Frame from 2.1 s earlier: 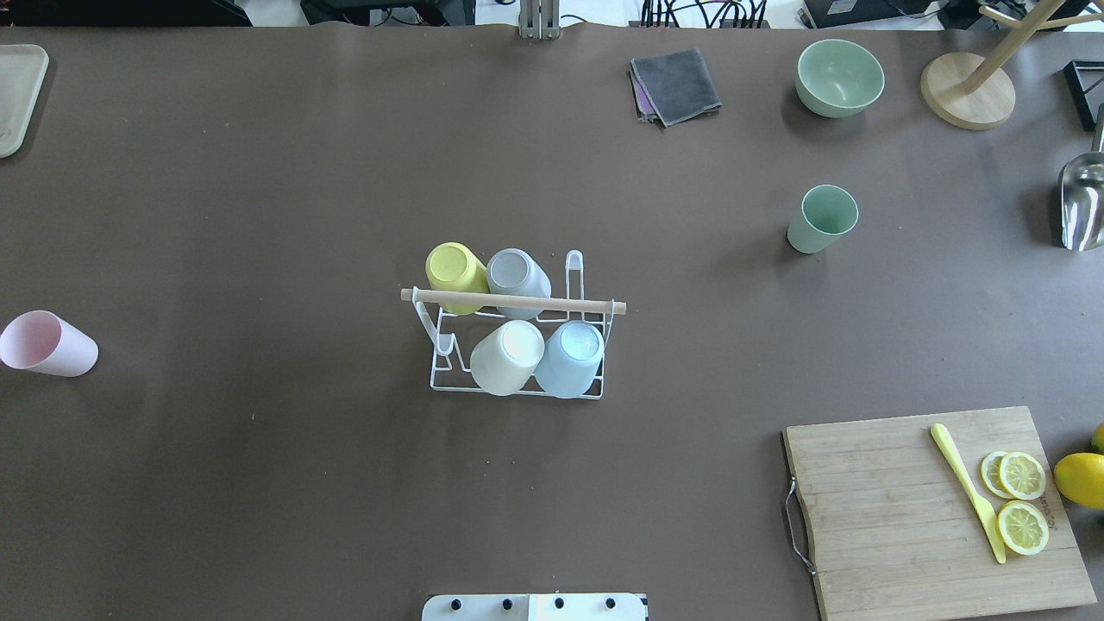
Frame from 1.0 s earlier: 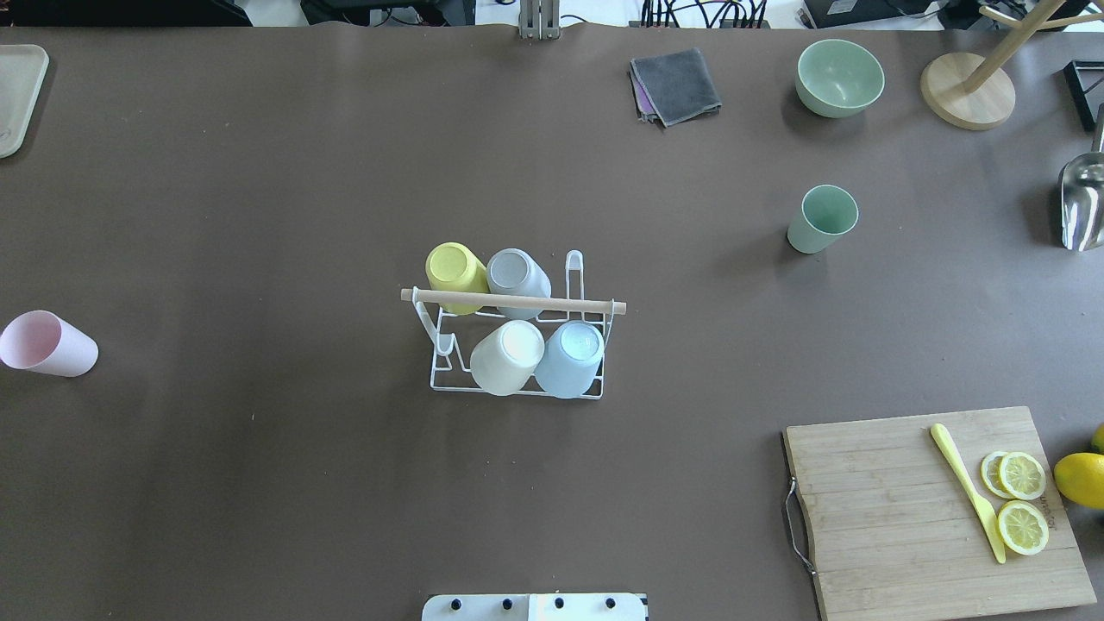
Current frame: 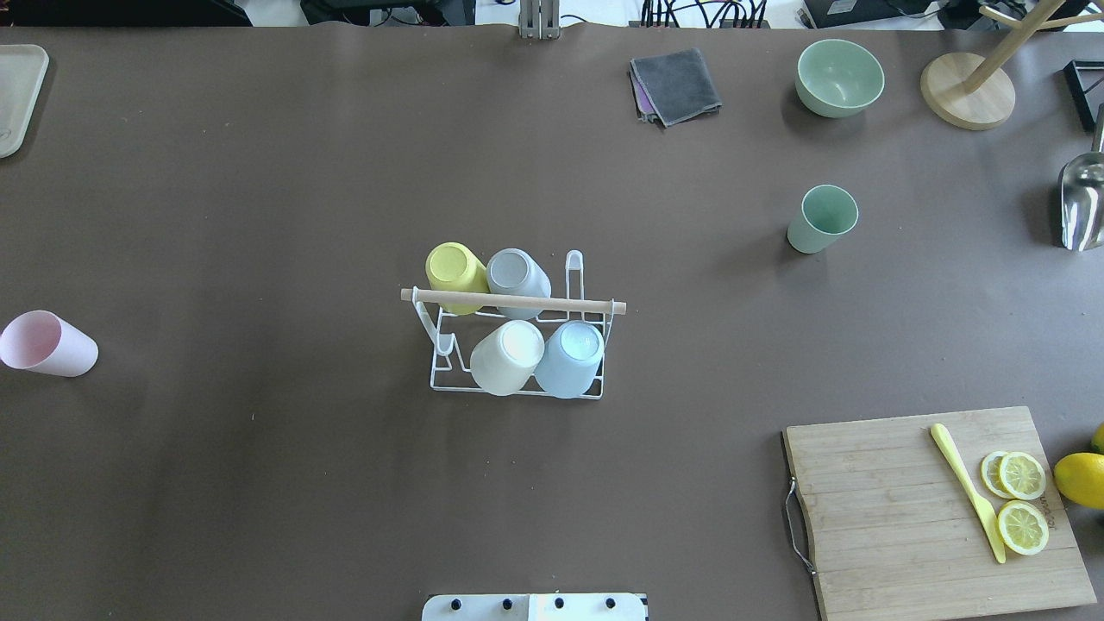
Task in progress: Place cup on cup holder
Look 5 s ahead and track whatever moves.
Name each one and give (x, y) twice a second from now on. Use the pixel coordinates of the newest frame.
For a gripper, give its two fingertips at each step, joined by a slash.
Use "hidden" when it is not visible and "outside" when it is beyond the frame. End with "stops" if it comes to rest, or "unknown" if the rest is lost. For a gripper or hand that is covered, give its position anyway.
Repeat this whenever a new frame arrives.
robot's left gripper: outside outside outside outside outside outside outside outside outside/(15, 234) (0, 207)/(62, 246) (27, 273)/(84, 306)
robot's right gripper: outside outside outside outside outside outside outside (1027, 193)/(1094, 183) (915, 196)/(978, 178) (852, 151)/(916, 136) (809, 119)/(869, 107)

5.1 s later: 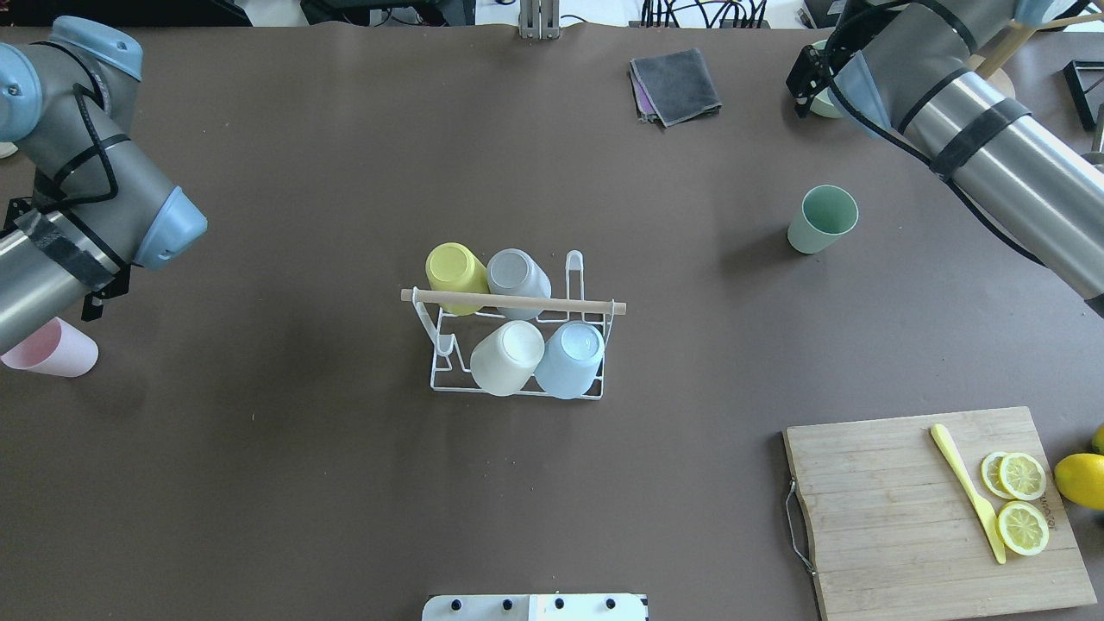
pink cup: (48, 343) (48, 343) (48, 343) (48, 343) (46, 343) hidden hidden hidden (103, 286) (165, 283) (206, 288)
robot's left gripper: (29, 285)/(86, 319) (27, 285)/(77, 329) (59, 291)/(98, 340) (53, 298)/(87, 349) (34, 309)/(68, 360) (13, 326)/(48, 374) (0, 342)/(28, 378) (4, 302)/(37, 335) (89, 284)/(121, 310) (165, 274)/(195, 302) (203, 280)/(233, 313)
robot's right gripper: (801, 115)/(860, 103) (783, 139)/(839, 129) (766, 183)/(822, 175) (775, 203)/(828, 191) (787, 209)/(839, 194) (788, 210)/(839, 194) (792, 215)/(842, 199) (798, 222)/(847, 207) (793, 224)/(842, 211) (796, 228)/(847, 217) (802, 235)/(853, 225)

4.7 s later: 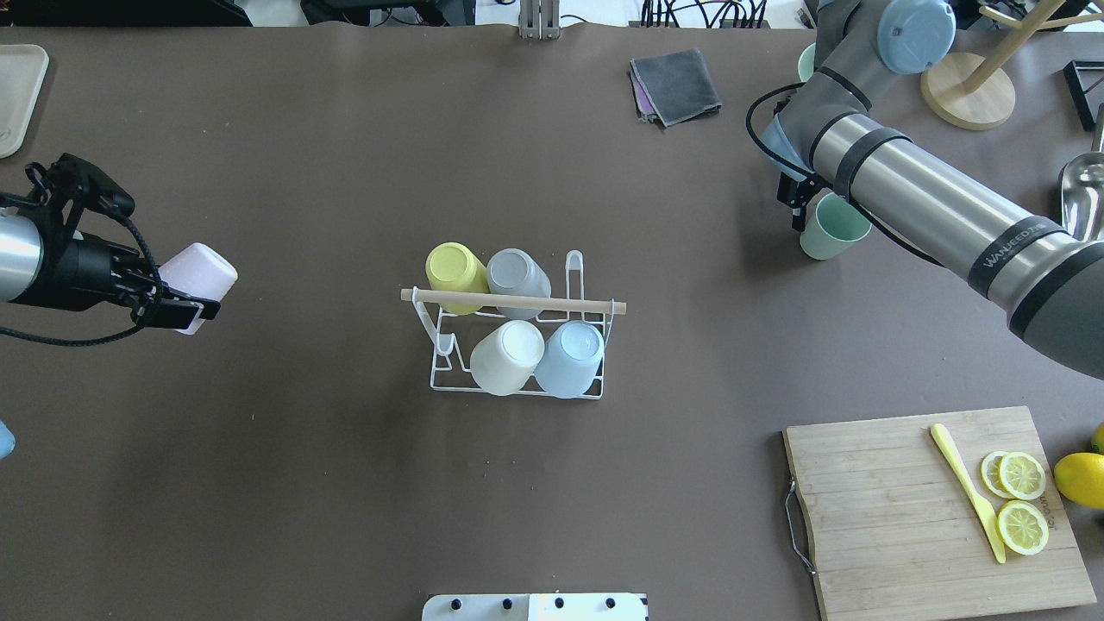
pink cup: (191, 285) (218, 291) (252, 307) (305, 339) (369, 353) (391, 327) (417, 324) (423, 326) (430, 328) stops
mint green cup: (837, 224) (838, 225) (838, 226) (838, 226) (838, 225) (835, 195) (823, 142) (803, 102) (779, 66) (759, 43) (724, 38)
robot's left gripper: (186, 281)/(216, 310) (218, 275)/(247, 312) (256, 283)/(289, 323) (307, 322)/(350, 361) (366, 329)/(412, 368) (387, 299)/(434, 334) (409, 302)/(456, 335) (412, 303)/(459, 336) (422, 306)/(468, 338) stops
robot's right gripper: (799, 232)/(850, 221) (802, 238)/(853, 228) (797, 241)/(850, 234) (797, 245)/(851, 239) (806, 246)/(845, 241) (800, 220)/(839, 215) (786, 159)/(825, 152) (768, 116)/(804, 106) (736, 69)/(772, 59) (717, 37)/(755, 28) (681, 23)/(718, 15)

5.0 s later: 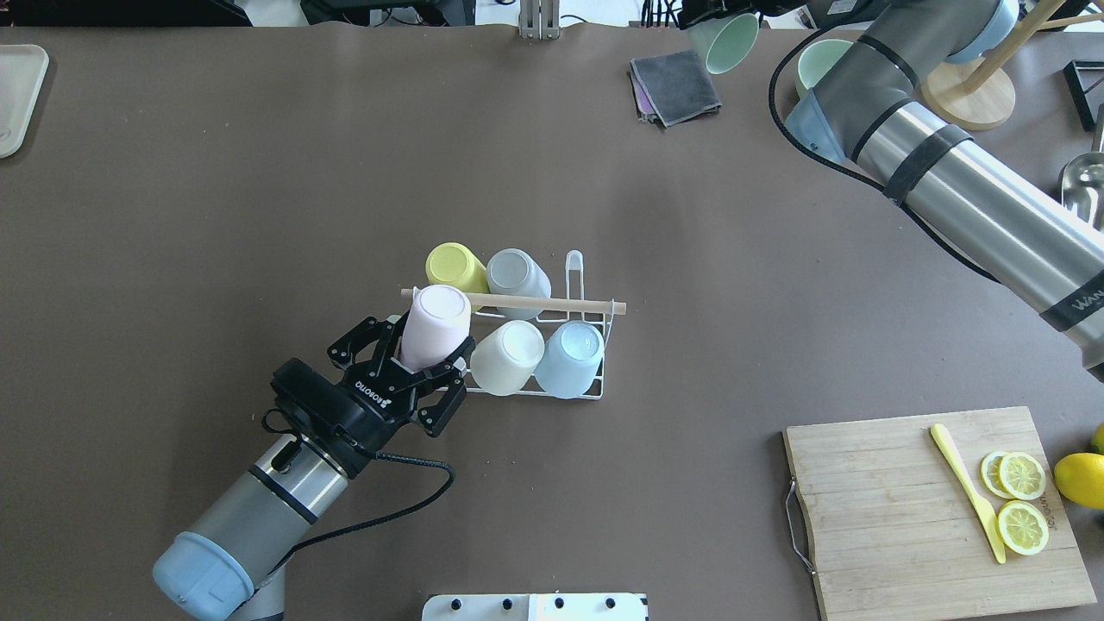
pink cup: (435, 330) (437, 334) (438, 351) (443, 357) stops
mint green cup: (724, 38) (704, 32) (690, 26) (649, 67) (612, 107) (580, 155) (557, 214) (551, 239) (559, 233) (562, 234) (561, 243)
robot's left gripper: (427, 308)/(472, 339) (428, 311)/(472, 341) (421, 313)/(477, 350) (414, 309)/(474, 347) (354, 313)/(414, 354) (306, 285)/(368, 316) (190, 236)/(254, 249) outside/(43, 232) outside outside outside
robot's right gripper: (681, 23)/(718, 15) (661, 6)/outside (653, 2)/outside (619, 52)/(651, 40) (586, 93)/(614, 77) (552, 142)/(578, 125) (523, 211)/(547, 190) (526, 231)/(547, 208) (537, 220)/(558, 198) (538, 225)/(558, 202) (537, 237)/(556, 213)

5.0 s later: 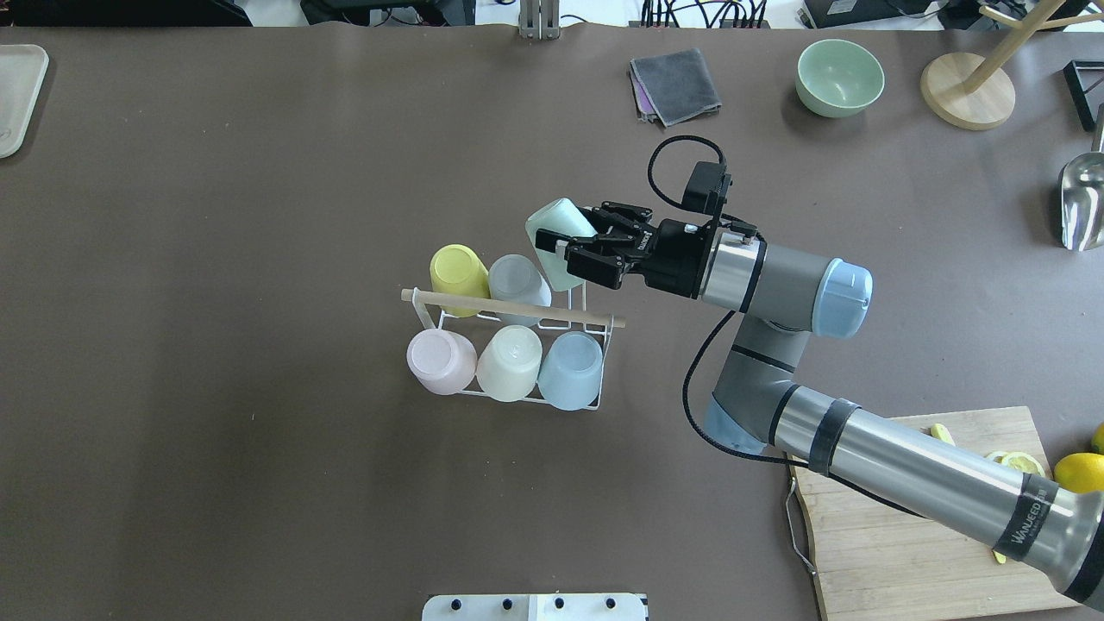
mint green cup: (561, 243) (565, 256) (566, 260) (575, 281) (580, 290) stops
robot's right gripper: (537, 237)/(556, 213) (541, 248)/(560, 224) (542, 254)/(560, 229) (545, 253)/(565, 226) (557, 236)/(583, 203) (609, 140)/(645, 122) (682, 93)/(731, 90) (759, 156)/(817, 158) (854, 217)/(919, 220) (990, 229)/(1064, 220) outside

